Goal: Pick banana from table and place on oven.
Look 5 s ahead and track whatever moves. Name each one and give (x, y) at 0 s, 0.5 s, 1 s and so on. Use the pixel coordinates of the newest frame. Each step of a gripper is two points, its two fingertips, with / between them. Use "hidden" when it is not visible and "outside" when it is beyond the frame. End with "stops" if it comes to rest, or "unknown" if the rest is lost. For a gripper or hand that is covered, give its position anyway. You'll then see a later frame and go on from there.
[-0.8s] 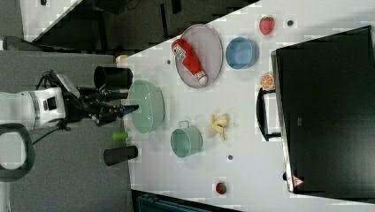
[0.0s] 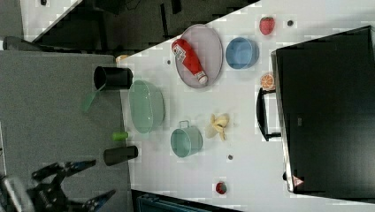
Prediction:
plush peeled banana: (218, 126) (218, 126) (218, 126) (218, 126) (218, 125) (217, 124) (199, 124) (173, 124) (158, 123) (203, 122) (249, 120)
black robot gripper: (96, 162)/(115, 191) (149, 141)/(165, 164) (186, 125)/(200, 143) (200, 115)/(215, 132) (206, 118)/(215, 129) (211, 120)/(215, 127) (193, 121)/(196, 126) (167, 120)/(170, 127) (152, 119)/(155, 127) (196, 119)/(201, 126) (241, 118)/(246, 125)

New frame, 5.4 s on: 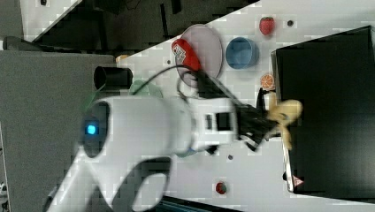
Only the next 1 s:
plush peeled banana: (281, 119) (307, 129) (330, 137)
black robot gripper: (273, 118)/(279, 124) (279, 113)/(292, 129) (285, 108)/(304, 134)

